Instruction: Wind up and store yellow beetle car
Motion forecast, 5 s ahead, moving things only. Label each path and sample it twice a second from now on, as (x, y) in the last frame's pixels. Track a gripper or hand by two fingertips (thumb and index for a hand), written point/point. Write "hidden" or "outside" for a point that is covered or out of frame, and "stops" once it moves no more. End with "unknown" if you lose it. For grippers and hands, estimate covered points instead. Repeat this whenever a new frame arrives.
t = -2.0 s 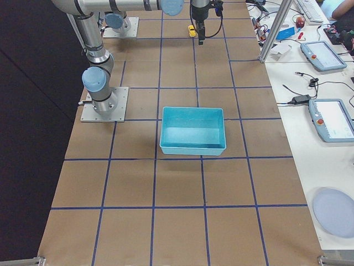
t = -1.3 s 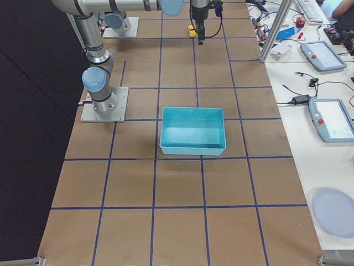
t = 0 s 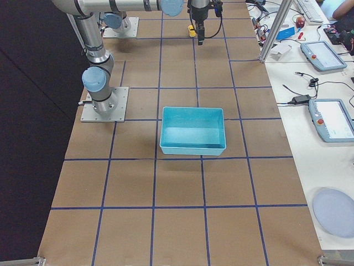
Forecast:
robot's left gripper: (192, 7)/(189, 13) (192, 18)/(184, 22) (194, 22)/(183, 24) (196, 25)/(185, 25) (197, 26)/(186, 27) (197, 27)/(187, 27) (197, 29)/(187, 29) (194, 30)/(189, 30) stops

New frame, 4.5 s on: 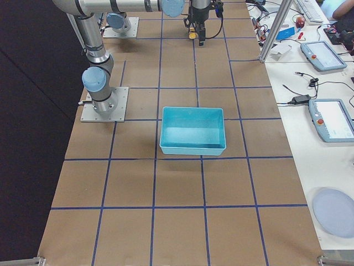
yellow beetle toy car: (192, 33) (192, 33) (192, 33) (191, 32) (192, 31) (192, 30) (192, 28) (192, 27) stops
robot's left gripper: (194, 32)/(189, 32) (195, 32)/(189, 32) (195, 31)/(189, 31) (194, 31)/(189, 31) (194, 30)/(189, 30) (194, 28)/(189, 28) (194, 27)/(189, 27) (194, 26)/(189, 26) stops

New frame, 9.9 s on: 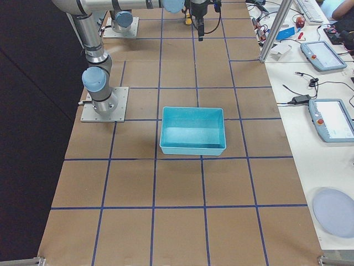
yellow beetle toy car: (188, 19) (189, 31) (191, 43) (192, 55) (195, 73) (198, 91) (200, 107) stops
robot's left gripper: (191, 19)/(185, 19) (193, 17)/(183, 17) (194, 17)/(183, 16) (194, 16)/(184, 16) (195, 12)/(184, 13) (197, 5)/(186, 6) outside outside outside outside outside
robot's right gripper: (199, 29)/(201, 40) (199, 31)/(201, 42) (199, 31)/(201, 42) (199, 32)/(201, 42) (199, 32)/(201, 42) (198, 32)/(200, 43) (193, 32)/(196, 42) (194, 33)/(197, 44) (194, 35)/(197, 46) (190, 44)/(199, 53) (187, 61)/(198, 70)

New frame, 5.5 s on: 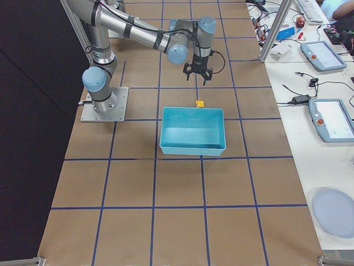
yellow beetle toy car: (200, 107) (200, 107) (200, 107) (200, 107) (201, 107) (205, 103) (212, 95) (210, 99) (198, 113) (192, 123) (189, 130)
human hand: outside outside outside outside outside outside outside outside (303, 17)/(304, 21) (301, 20)/(302, 24) (297, 26)/(299, 31)
robot's right gripper: (188, 80)/(203, 85) (197, 92)/(212, 92) (199, 97)/(213, 96) (193, 103)/(208, 102) (194, 106)/(207, 105) (199, 106)/(206, 106) (206, 97)/(214, 97) (215, 86)/(223, 88) (200, 104)/(206, 109) (192, 122)/(193, 129) (189, 129)/(189, 135)

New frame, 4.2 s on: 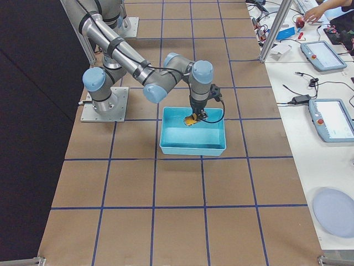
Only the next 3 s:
yellow beetle toy car: (193, 119) (191, 126) (188, 134) stops
human hand: (303, 17)/(304, 21) (299, 23)/(301, 27) (296, 28)/(298, 33) (299, 33)/(299, 37) (304, 27)/(304, 31) (309, 19)/(310, 24) (315, 12)/(316, 17)
robot's right gripper: (195, 114)/(198, 120) (190, 125)/(192, 132) (188, 129)/(189, 136) (194, 124)/(194, 137) (200, 102)/(201, 116) (204, 54)/(205, 67) (196, 32)/(199, 43)

